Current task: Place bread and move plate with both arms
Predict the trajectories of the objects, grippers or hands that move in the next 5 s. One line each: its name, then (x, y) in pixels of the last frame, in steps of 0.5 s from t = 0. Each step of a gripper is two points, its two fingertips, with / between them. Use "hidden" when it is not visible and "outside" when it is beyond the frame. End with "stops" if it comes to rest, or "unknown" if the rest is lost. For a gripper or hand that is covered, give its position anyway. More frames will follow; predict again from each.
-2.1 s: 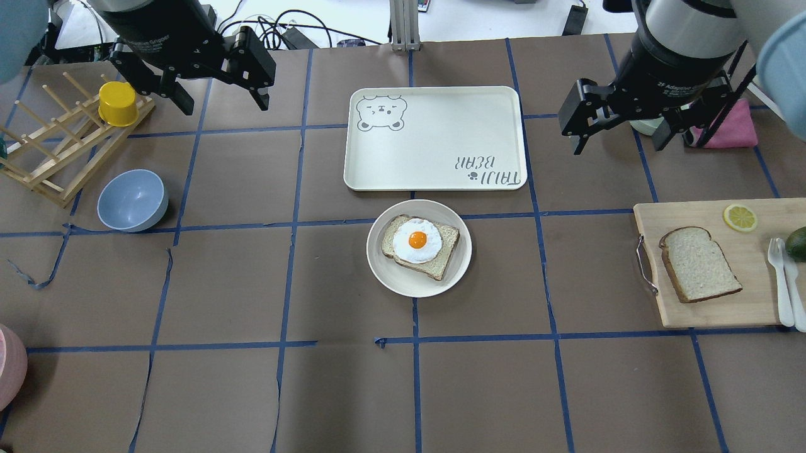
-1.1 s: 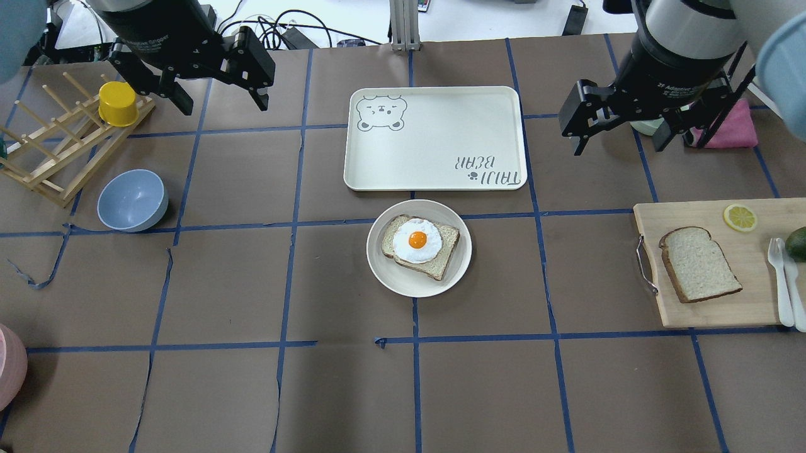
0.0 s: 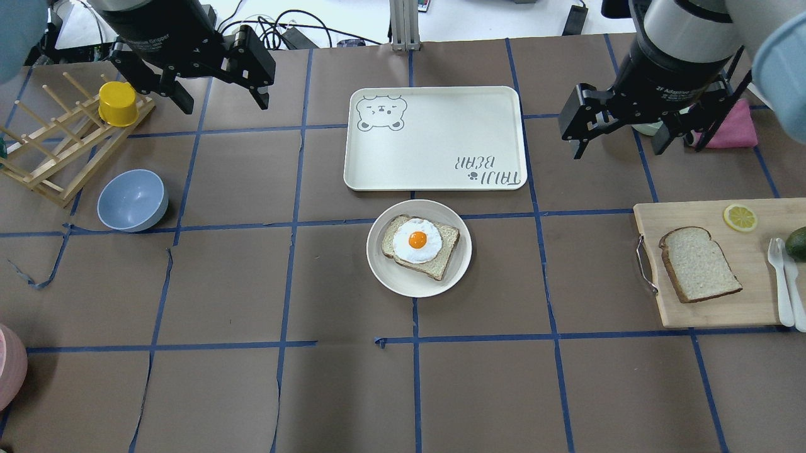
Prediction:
robot's right gripper: (578, 152)/(651, 149) (578, 153)/(652, 149) (579, 155)/(652, 151) (577, 151)/(648, 148) (581, 168)/(643, 165) (618, 195)/(665, 195) (641, 228)/(678, 228) (652, 240)/(684, 239) (653, 244)/(685, 243) (658, 246)/(687, 245) (663, 248)/(680, 248)

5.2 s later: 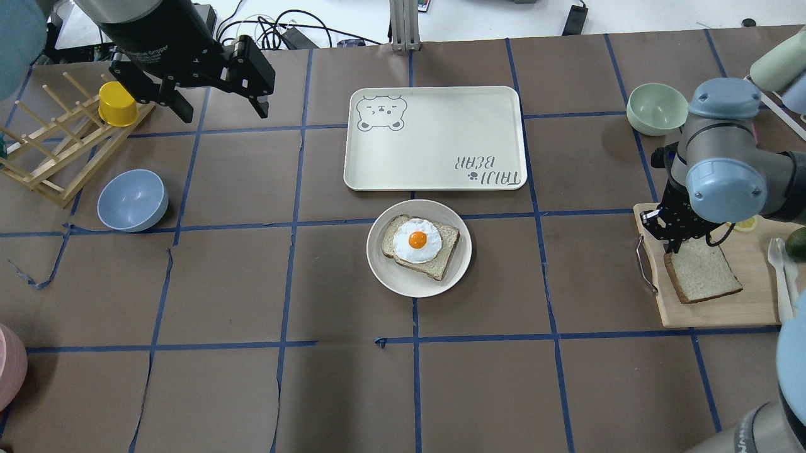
plain bread slice: (701, 266) (699, 258) (680, 241) (608, 221) (489, 229) (435, 236) (427, 240) (419, 240) (416, 233) stops
robot's left gripper: (193, 117)/(263, 112) (193, 117)/(263, 112) (193, 117)/(263, 112) (193, 117)/(263, 112) (193, 117)/(263, 112) (193, 117)/(262, 112) (192, 117)/(262, 112) (199, 118)/(267, 113) (207, 119)/(273, 114) (206, 120)/(273, 116) (226, 153)/(288, 149)
robot's right gripper: (669, 248)/(674, 248) (678, 242)/(681, 242) (677, 217)/(680, 217) (580, 192)/(583, 192) (457, 205)/(459, 205) (416, 209)/(418, 210) (412, 216)/(414, 217) (408, 210)/(410, 210) (402, 203)/(407, 205) (391, 197)/(427, 211) (412, 167)/(463, 175)

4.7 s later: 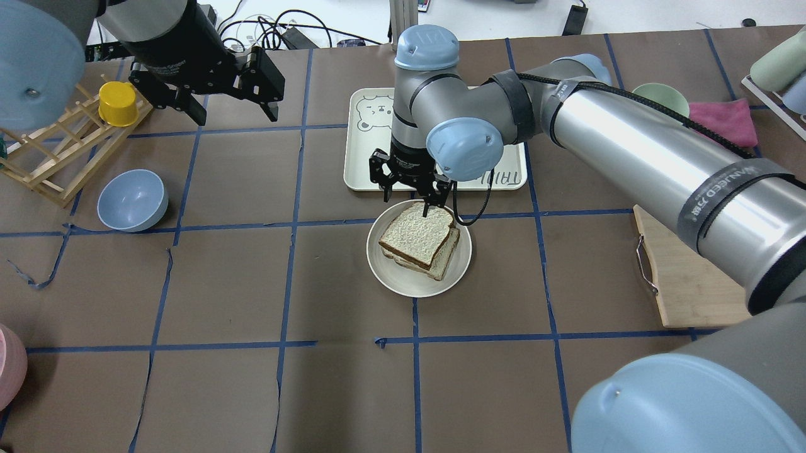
plain bread slice: (417, 234) (417, 234) (417, 234) (417, 234) (417, 234) (417, 234) (408, 236) (411, 228) (420, 213) (416, 180) (419, 133)
round white plate: (419, 248) (419, 248) (419, 248) (419, 248) (419, 248) (419, 248) (408, 250) (411, 242) (418, 227) (413, 194) (415, 147)
bread slice with fried egg: (421, 247) (421, 247) (421, 247) (421, 247) (421, 247) (421, 247) (411, 249) (413, 242) (420, 227) (417, 194) (418, 146)
robot's left gripper: (210, 124)/(275, 121) (238, 173)/(297, 166) (285, 232)/(335, 219) (318, 264)/(363, 249) (330, 275)/(374, 259) (340, 271)/(373, 259) (356, 266)/(361, 264) (357, 255)/(360, 253) (366, 233)/(367, 233) (359, 200)/(360, 199) (364, 154)/(366, 153)
robot's right gripper: (392, 188)/(437, 204) (432, 158)/(486, 162) (508, 148)/(568, 145) (551, 141)/(615, 138) (558, 139)/(624, 135) (559, 138)/(625, 135) (558, 139)/(624, 135) (560, 142)/(626, 138) (572, 145)/(640, 139) (573, 147)/(642, 141) (573, 155)/(642, 149)

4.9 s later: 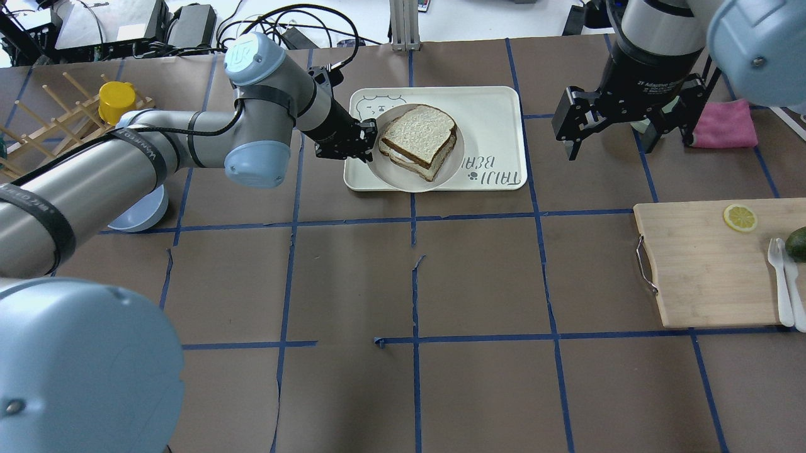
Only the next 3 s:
robot's left gripper: (363, 158)/(365, 157) (368, 144)/(369, 143) (369, 146)/(371, 146) (350, 147)/(378, 135) (316, 156)/(361, 140) (255, 184)/(316, 174) (217, 163)/(285, 159)

